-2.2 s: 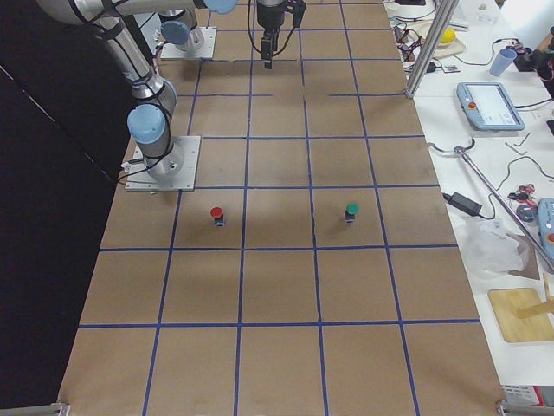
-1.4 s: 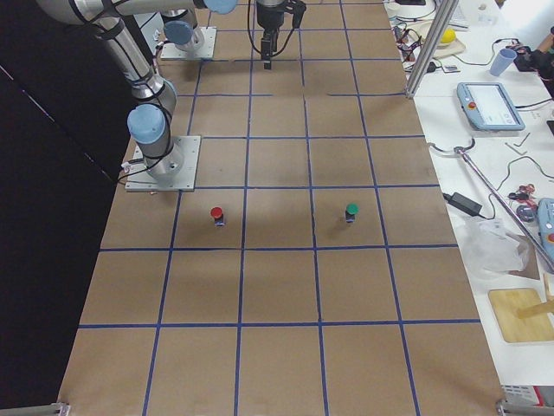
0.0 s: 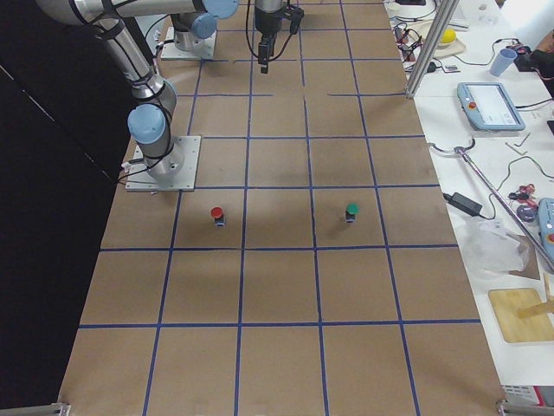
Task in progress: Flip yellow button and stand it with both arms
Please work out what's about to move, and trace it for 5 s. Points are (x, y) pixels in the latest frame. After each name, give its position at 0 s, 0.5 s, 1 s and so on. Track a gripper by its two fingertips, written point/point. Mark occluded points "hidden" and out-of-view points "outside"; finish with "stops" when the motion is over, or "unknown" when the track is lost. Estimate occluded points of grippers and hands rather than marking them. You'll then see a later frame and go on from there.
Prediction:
robot's left gripper: outside outside/(283, 2) outside/(282, 5) (281, 1)/(282, 9) (281, 2)/(282, 10) (282, 5)/(282, 8) outside/(286, 1) (284, 7)/(283, 6) (273, 12)/(273, 7) (266, 6)/outside (266, 3)/outside
robot's right gripper: (270, 57)/(264, 73) (270, 59)/(264, 74) (270, 59)/(264, 75) (271, 59)/(265, 75) (270, 59)/(264, 75) (272, 59)/(266, 75) (280, 59)/(274, 75) (274, 61)/(267, 77) (284, 38)/(270, 56) (303, 13)/(280, 29) (289, 8)/(264, 21)

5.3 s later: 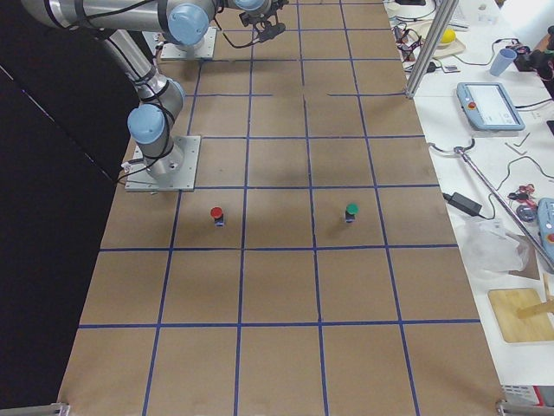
robot's left gripper: (267, 1)/outside outside outside outside outside outside outside outside (265, 3)/outside (263, 10)/outside (275, 12)/(273, 9)
robot's right gripper: (280, 9)/(256, 21) outside/(256, 10) outside/(259, 7) outside/(258, 6) outside/(254, 5) outside/(250, 4) outside/(252, 3) outside/(257, 2) outside/(258, 3) (276, 23)/(266, 30) (281, 63)/(275, 73)

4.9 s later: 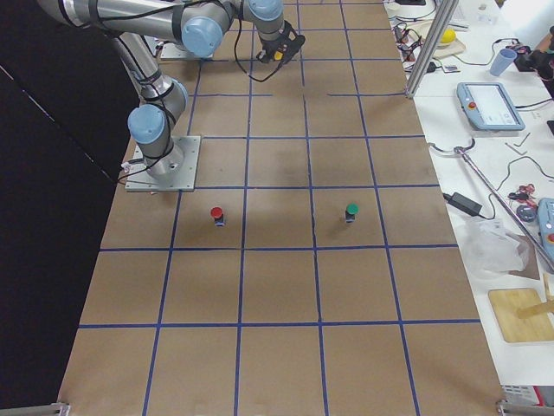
yellow push button: (272, 56) (276, 91) (280, 126) (285, 161) (285, 181) (286, 192) (287, 202) (287, 209) stops
robot's left gripper: (271, 13)/(268, 5) (287, 4)/(287, 10) outside outside outside outside outside stops
robot's right gripper: (280, 50)/(273, 59) (288, 92)/(287, 102) (291, 119)/(296, 128) (285, 154)/(294, 160) (282, 173)/(293, 177) (287, 189)/(298, 191) (283, 201)/(294, 202) (284, 203)/(295, 204) (278, 202)/(299, 205) (275, 190)/(298, 201) (277, 167)/(296, 185)

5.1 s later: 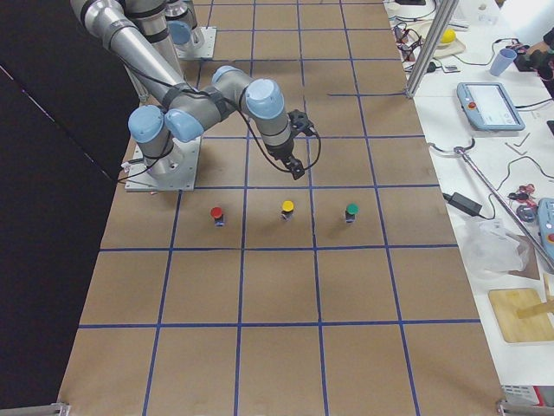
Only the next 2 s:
robot's right gripper: (279, 159)/(296, 178) (284, 118)/(290, 140) (285, 75)/(284, 95) (275, 47)/(272, 65) (272, 53)/(269, 70)

